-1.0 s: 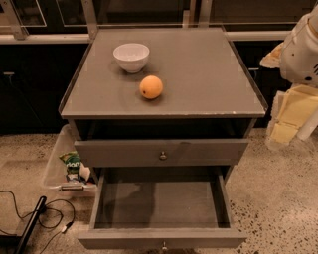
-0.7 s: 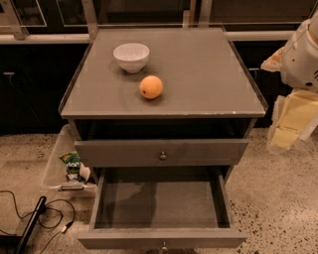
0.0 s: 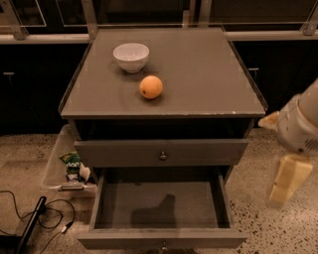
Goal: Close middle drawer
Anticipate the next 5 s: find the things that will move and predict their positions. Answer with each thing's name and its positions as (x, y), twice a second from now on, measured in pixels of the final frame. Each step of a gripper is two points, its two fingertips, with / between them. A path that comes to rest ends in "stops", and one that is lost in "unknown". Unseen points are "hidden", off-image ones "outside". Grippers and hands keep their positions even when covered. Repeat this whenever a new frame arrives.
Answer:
robot gripper with yellow fingers: (259, 124)/(273, 205) (253, 171)/(262, 225) (248, 212)/(252, 226) (244, 217)/(246, 229) (231, 230)/(232, 240) (220, 232)/(221, 241) (216, 233)/(218, 241) (211, 237)/(212, 243) (205, 240)/(206, 246) (199, 245)/(200, 251) (195, 249)/(197, 252)

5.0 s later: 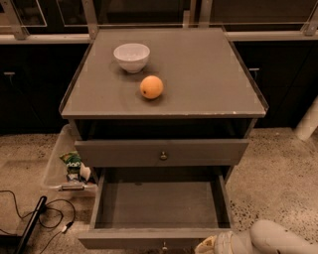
gray wooden drawer with metal knob: (162, 207) (162, 207) (162, 206) (162, 204) (162, 198) (162, 182) (162, 173) stops
robot gripper with yellow fingers: (195, 249)/(197, 252) (195, 246)/(197, 252) (195, 246)/(198, 252) (196, 242)/(198, 252) (200, 229)/(199, 252) (199, 197)/(194, 233) (192, 186)/(191, 193) (197, 189)/(197, 196) (202, 192)/(202, 198) (198, 191)/(198, 201) (192, 188)/(191, 207)

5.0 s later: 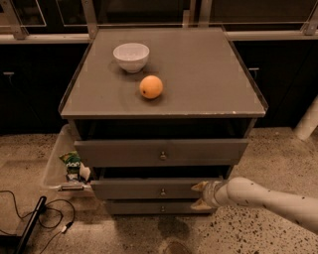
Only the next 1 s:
robot gripper with yellow fingers: (192, 188)/(191, 207) (193, 183)/(195, 220) (193, 183)/(195, 220)

